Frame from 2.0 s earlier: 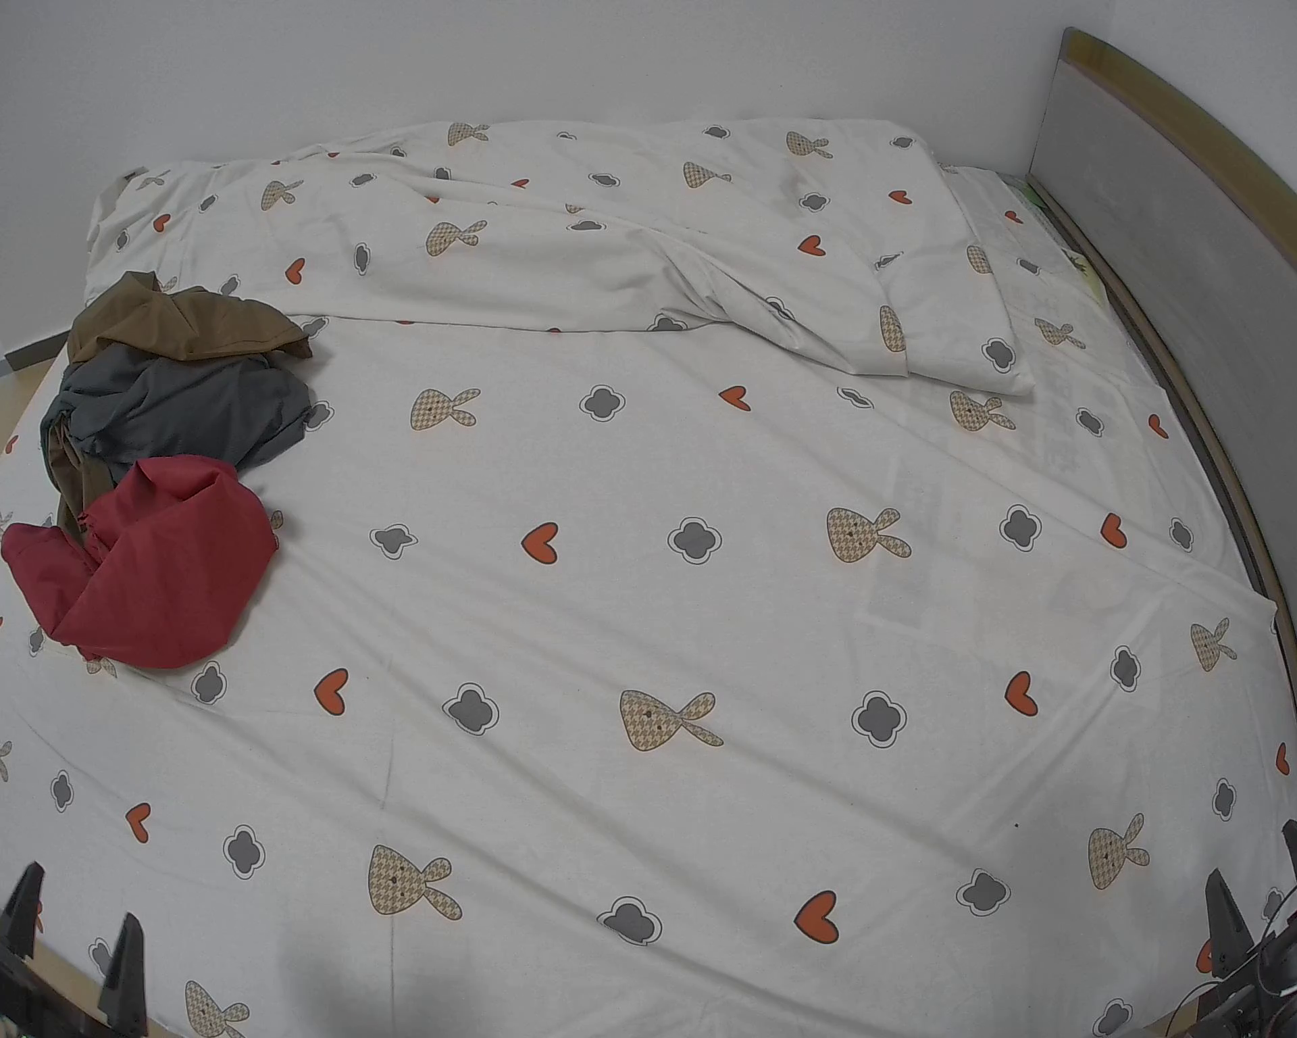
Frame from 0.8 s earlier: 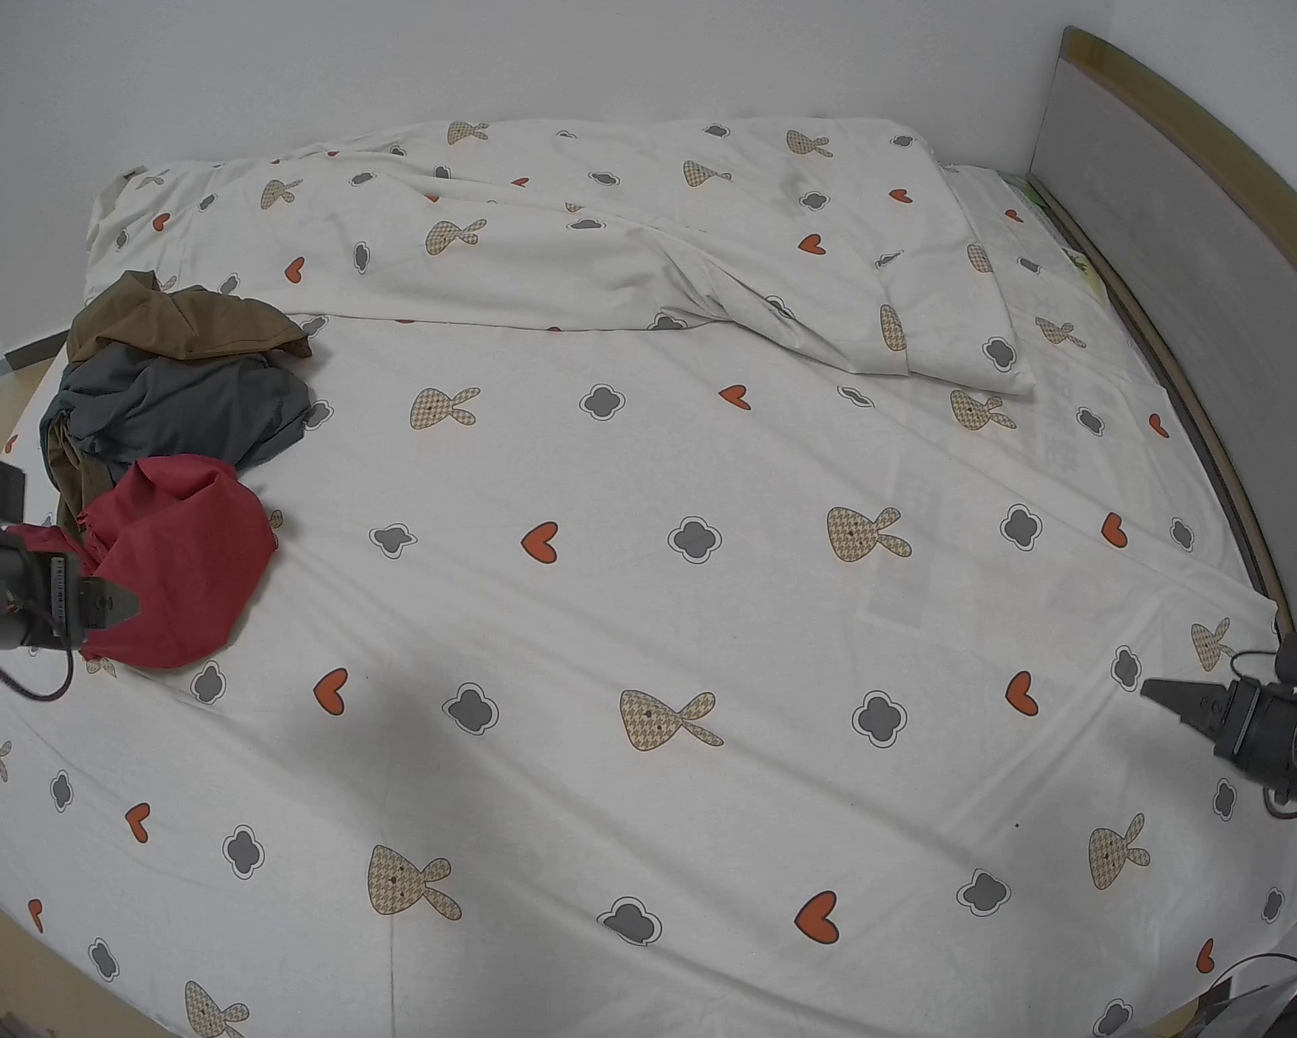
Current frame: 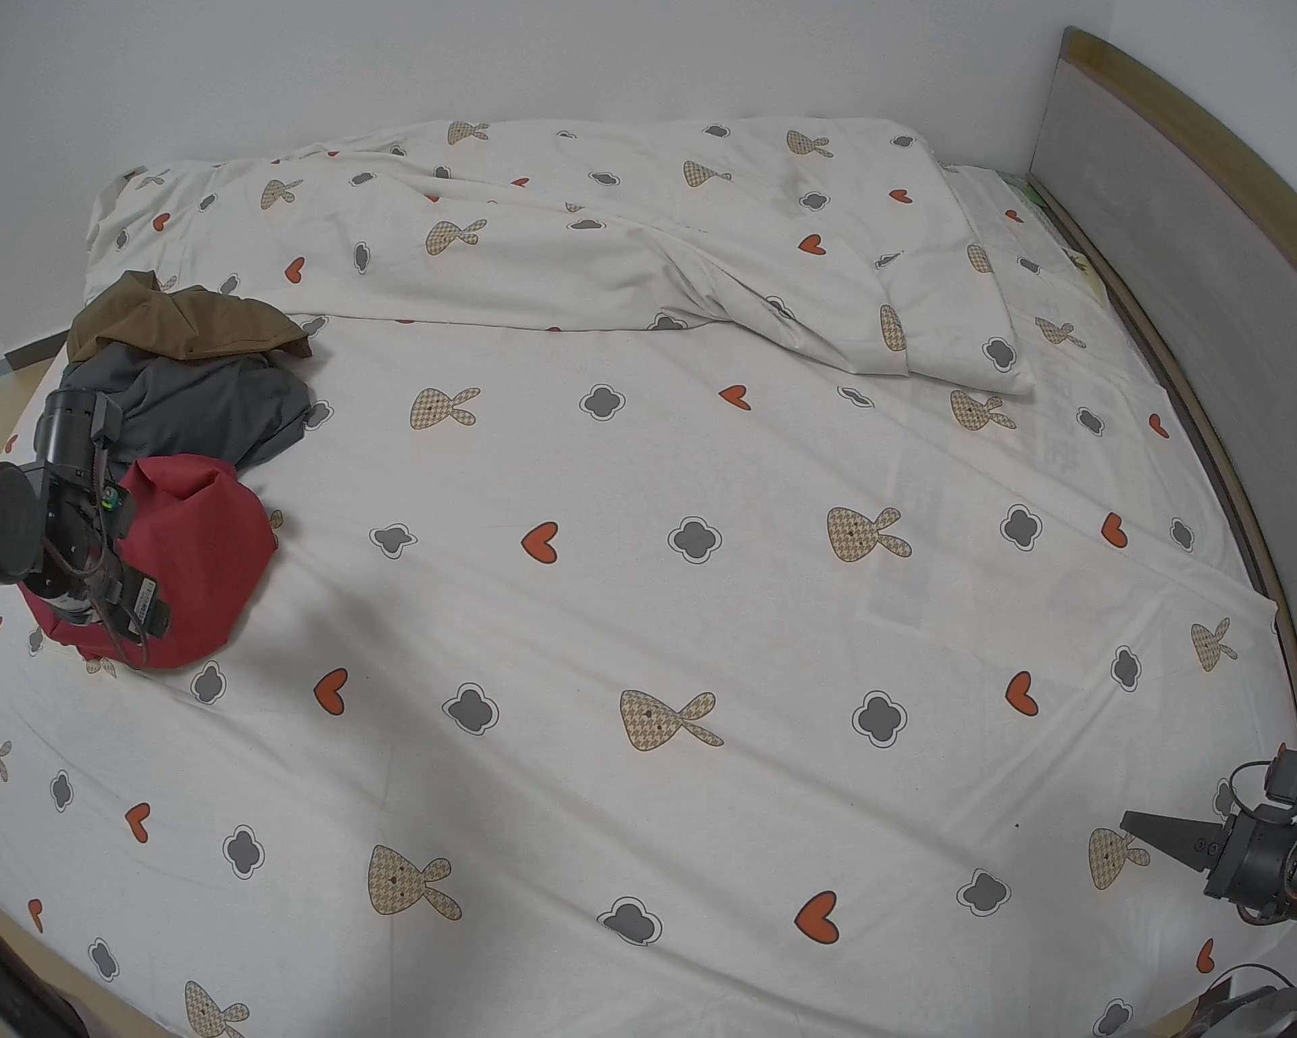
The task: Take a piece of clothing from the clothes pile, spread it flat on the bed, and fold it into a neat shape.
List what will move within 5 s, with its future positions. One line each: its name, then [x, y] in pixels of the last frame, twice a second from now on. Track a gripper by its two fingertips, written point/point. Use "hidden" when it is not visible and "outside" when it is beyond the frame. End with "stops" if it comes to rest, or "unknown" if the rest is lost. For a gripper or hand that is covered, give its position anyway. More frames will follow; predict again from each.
red button-up shirt: [152, 564] [152, 564] [203, 530] [253, 496] [304, 462] [382, 472] [464, 530] [508, 553] stops
robot's left gripper: [87, 575]/[168, 618] [106, 543]/[182, 579] [126, 589]/[162, 605] [144, 510]/[147, 511] [227, 250]/[232, 250] [309, 130]/[316, 126] [488, 276]/[497, 274] [482, 332]/[652, 272] [497, 311]/[633, 178] [303, 541]/[426, 507] [293, 640]/[373, 626]
robot's right gripper: [1128, 814]/[1152, 820] [1128, 820]/[1151, 822] [1126, 823]/[1150, 825] [1125, 827]/[1148, 828] [1116, 840]/[1140, 839] [1099, 868]/[1123, 858] [1086, 892]/[1109, 874] [1071, 917]/[1093, 889] [1050, 895]/[1083, 862] [871, 717]/[965, 691] [702, 704]/[821, 670]

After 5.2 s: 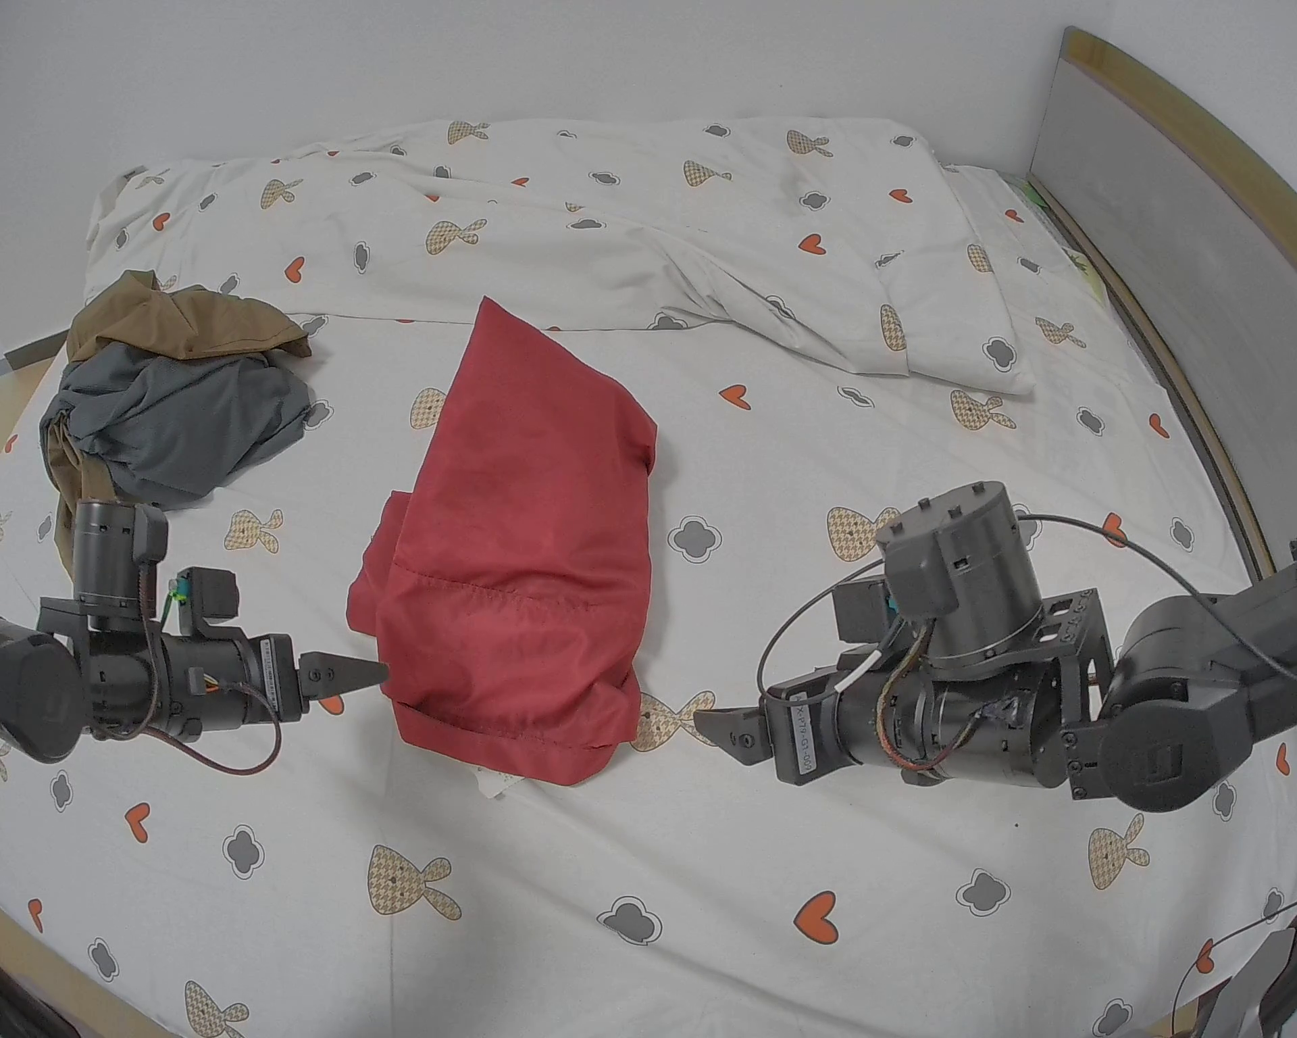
red button-up shirt: [515, 556] [515, 556] [524, 547] [540, 532] [555, 525] [568, 531] [571, 537] [583, 543] [609, 547] [746, 509] [811, 525]
robot's left gripper: [315, 677]/[389, 667] [394, 662]/[466, 655] [478, 630]/[482, 630] [589, 569]/[594, 570] [685, 475]/[692, 476] [709, 509]/[716, 509] [709, 537]/[715, 538] [690, 558]/[697, 558] [586, 548]/[730, 556] [429, 517]/[553, 508] [267, 496]/[366, 470]
robot's right gripper: [698, 700]/[820, 665] [866, 615]/[977, 595] [996, 624]/[1086, 607] [904, 699]/[1011, 656] [695, 724]/[846, 651] [571, 712]/[748, 643] [611, 618]/[708, 599] [706, 647]/[717, 643] [759, 615]/[770, 611] [990, 456]/[999, 455] [1045, 463]/[1134, 465]

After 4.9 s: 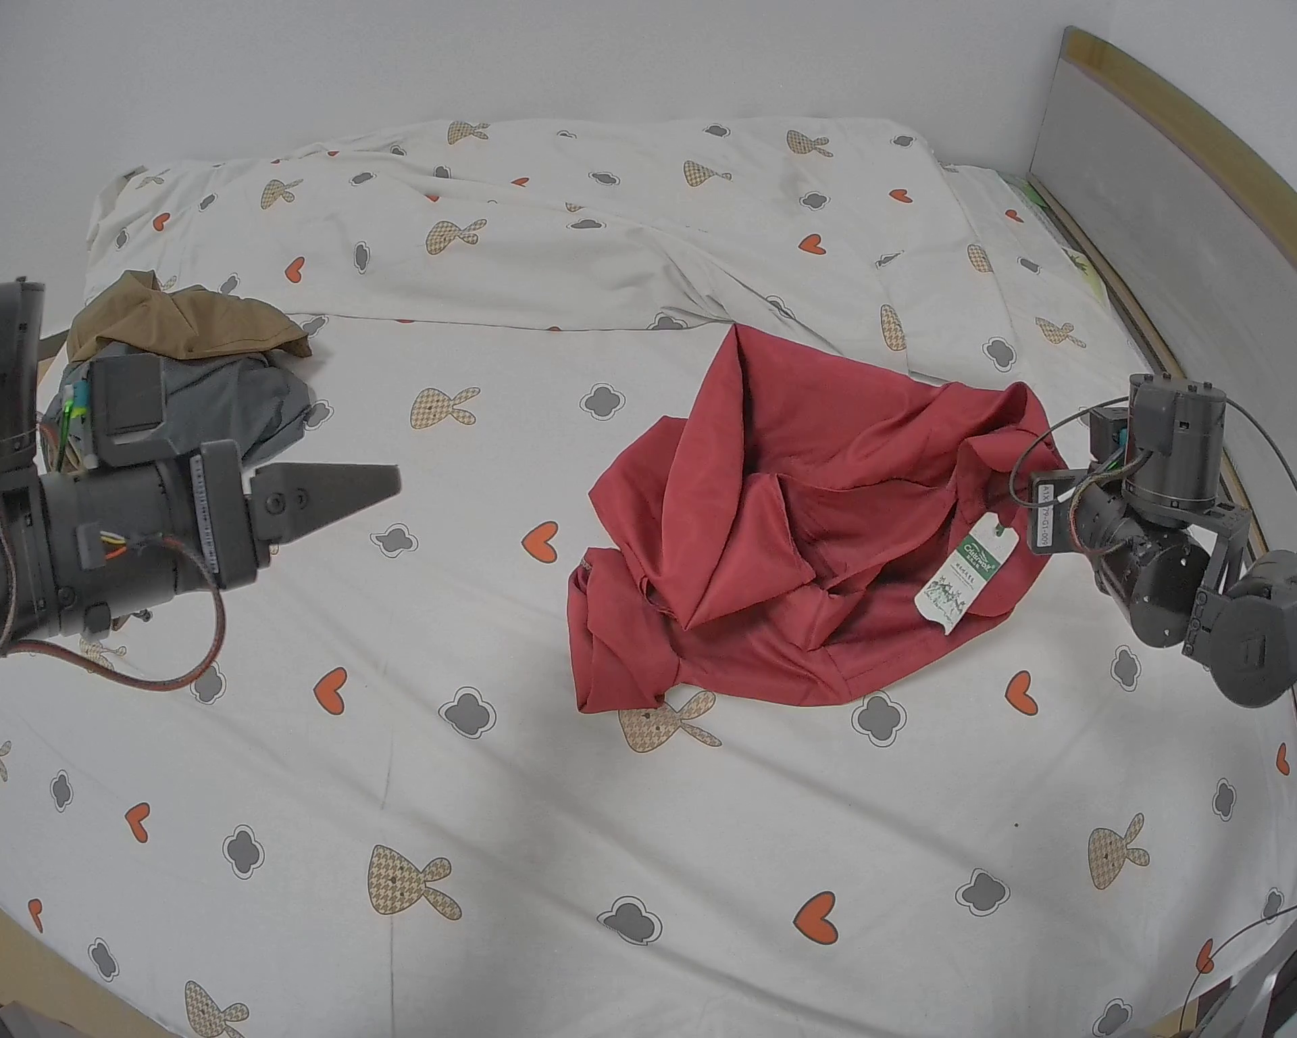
red button-up shirt: [801, 523] [851, 535] [845, 551] [841, 555] [837, 560] [837, 560] [837, 560] [837, 560] [837, 560] [841, 563] [869, 595]
robot's left gripper: [291, 495]/[394, 472] [228, 506]/[317, 481] [216, 518]/[302, 494] [194, 502]/[272, 477] [212, 527]/[297, 513] [222, 544]/[309, 534] [228, 554]/[317, 547] [233, 561]/[323, 557] [235, 564]/[326, 560] stops
robot's right gripper: [1041, 460]/[1100, 459] [1108, 464]/[1197, 478] [1058, 534]/[1139, 550] [1074, 546]/[1138, 589] [881, 503]/[966, 537] [785, 559]/[881, 580] [870, 644]/[957, 666] [905, 640]/[971, 684] [903, 618]/[966, 662] [919, 667]/[923, 669] [962, 670]/[966, 673]

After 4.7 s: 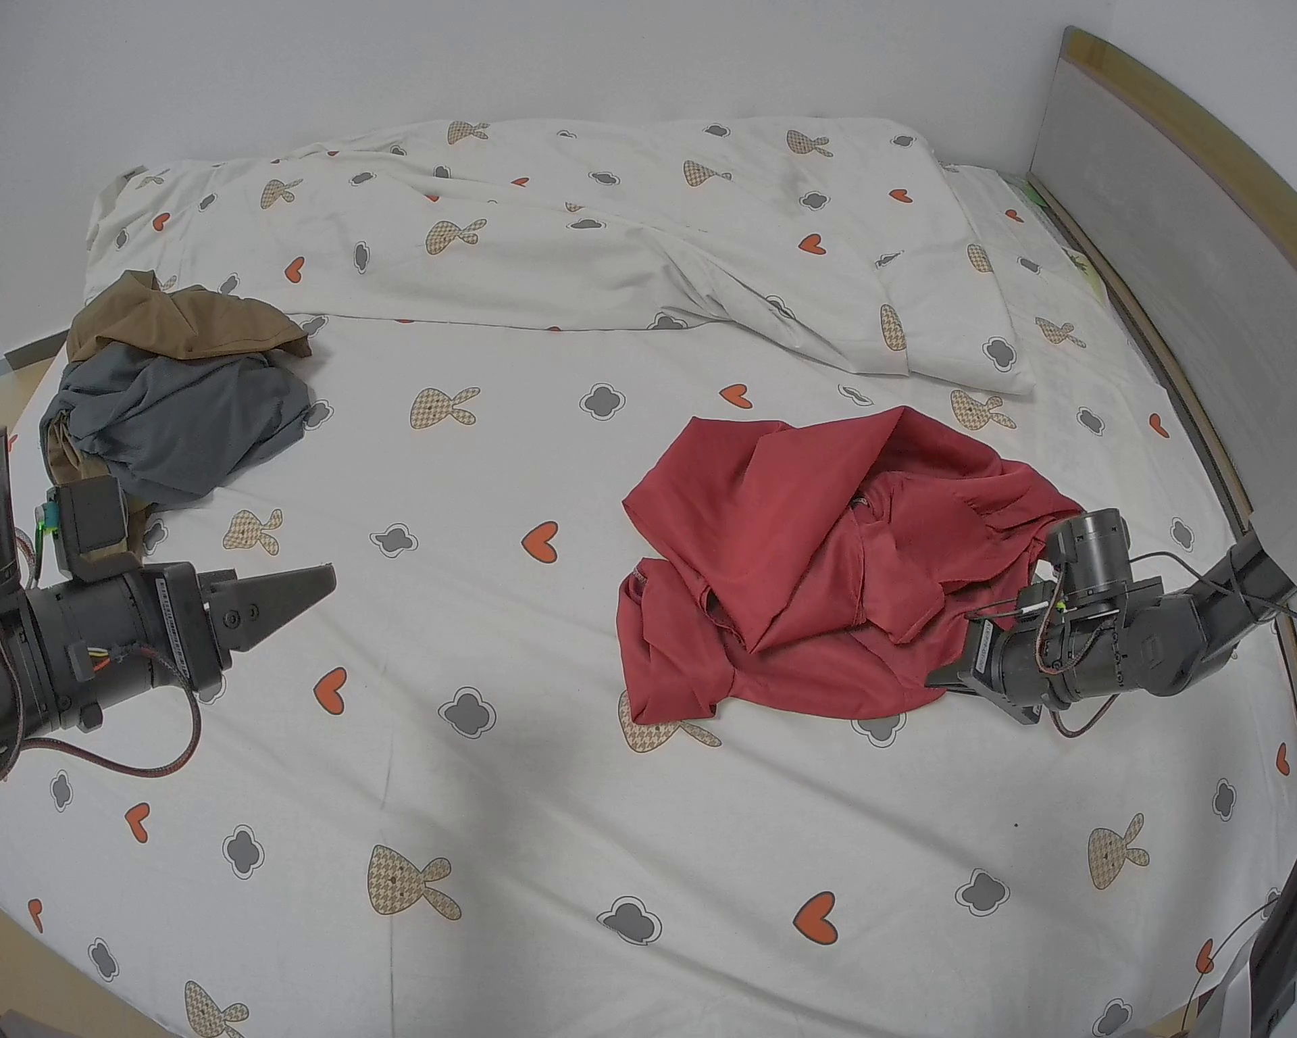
red button-up shirt: [843, 566] [886, 614] [909, 667] [932, 720] [932, 720] [929, 721] [925, 722] [921, 722] [911, 719] [875, 707] [839, 694]
robot's left gripper: [241, 571]/[332, 568] [241, 571]/[332, 568] [239, 569]/[330, 566] [245, 575]/[337, 573] [254, 585]/[347, 584] [357, 636]/[467, 680] [615, 644]/[751, 725] [741, 665]/[853, 748] [804, 703]/[809, 707] [754, 688]/[759, 691] [620, 565]/[625, 567]
robot's right gripper: [928, 671]/[932, 674] [1006, 718]/[1010, 720] [1051, 835]/[1106, 837] [1038, 768]/[1100, 780] [888, 591]/[975, 626] [863, 579]/[868, 581] [832, 580]/[838, 582] [820, 568]/[827, 570] [830, 573]/[836, 575] [831, 585]/[848, 591] [924, 582]/[1016, 620]

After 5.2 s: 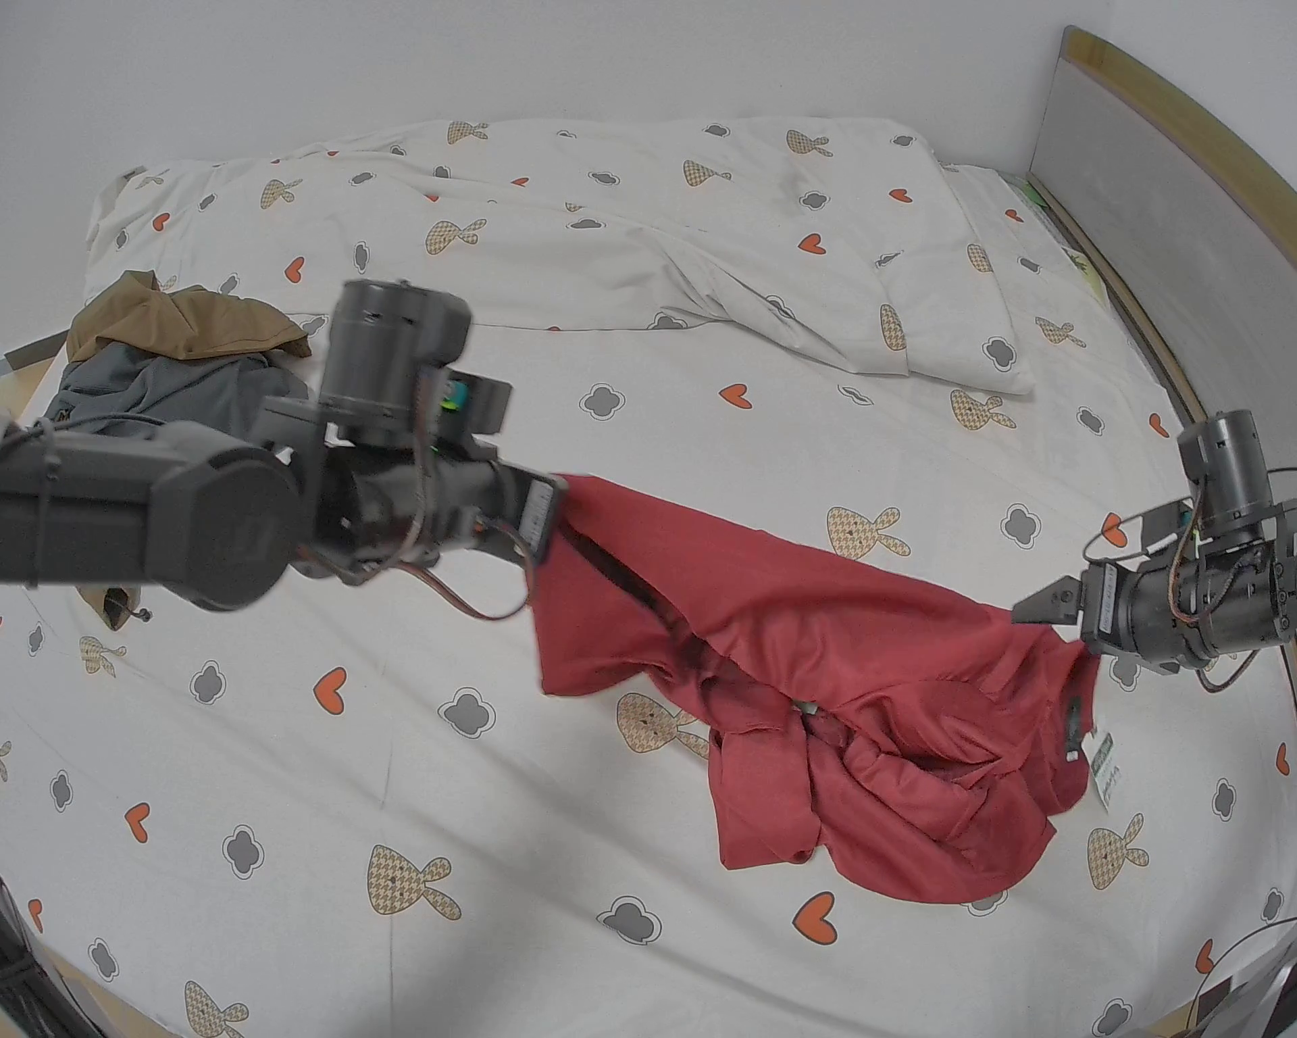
red button-up shirt: [825, 689] [656, 604] [661, 624] [661, 622] [657, 639] [657, 639] [657, 639] [665, 639] [696, 646] [757, 670] [754, 675]
robot's left gripper: [536, 486]/[541, 487] [347, 371]/[352, 372] [350, 426]/[355, 427] [342, 413]/[357, 415] [277, 355]/[381, 360] [278, 525]/[379, 549] [245, 560]/[348, 581] [234, 567]/[336, 586] [235, 576]/[337, 599] [247, 591]/[349, 615] [252, 597]/[353, 622]
robot's right gripper: [1013, 603]/[1093, 636] [1013, 619]/[1085, 650] [929, 608]/[1008, 635] [897, 664]/[982, 680] [881, 688]/[968, 701] [835, 737]/[925, 746] [833, 765]/[918, 776] [867, 739]/[887, 743] [990, 729]/[994, 731] [1054, 761]/[1061, 765] [1033, 748]/[1088, 767]

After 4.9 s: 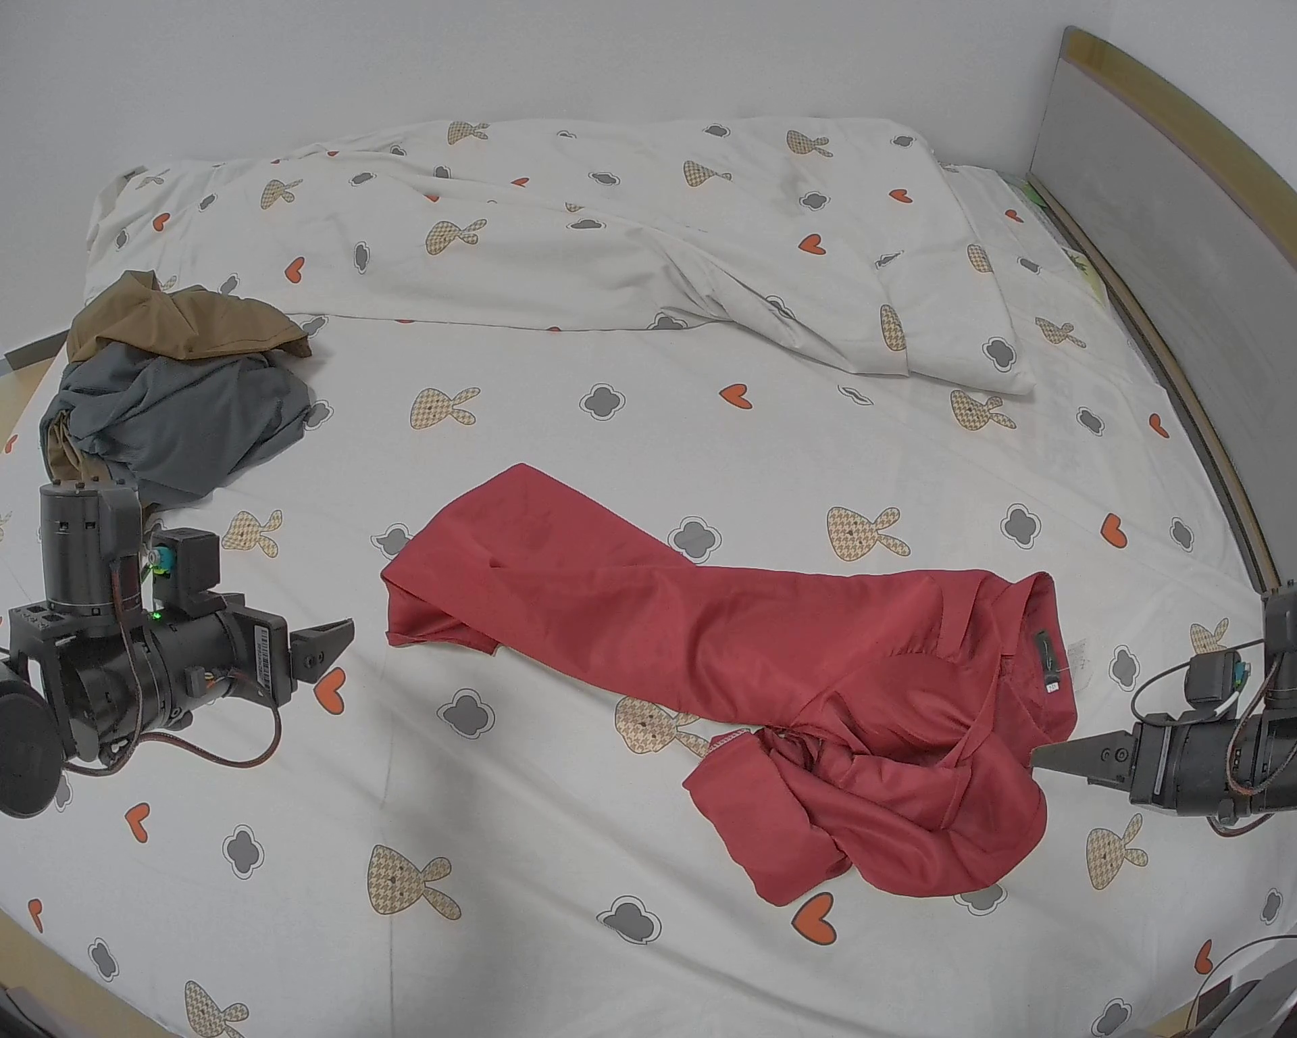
red button-up shirt: [754, 675] [754, 675] [754, 675] [756, 669] [764, 651] [766, 653] [766, 653] [767, 651] [769, 644] stops
robot's left gripper: [251, 596]/[353, 621] [253, 598]/[354, 623] [254, 602]/[355, 626] [256, 604]/[357, 629] [260, 610]/[361, 636] [270, 613]/[371, 641] [271, 618]/[373, 651] [271, 619]/[373, 652] [272, 623]/[373, 656] [284, 632]/[384, 664] [299, 648]/[399, 684]
robot's right gripper: [1036, 748]/[1092, 770] [940, 749]/[1009, 766] [893, 690]/[941, 705] [947, 584]/[951, 586] [997, 438]/[1001, 443] [981, 426]/[1038, 500] [947, 482]/[1005, 547] [916, 519]/[953, 552] [949, 406]/[953, 410] [948, 378]/[975, 404] [981, 386]/[1037, 450]

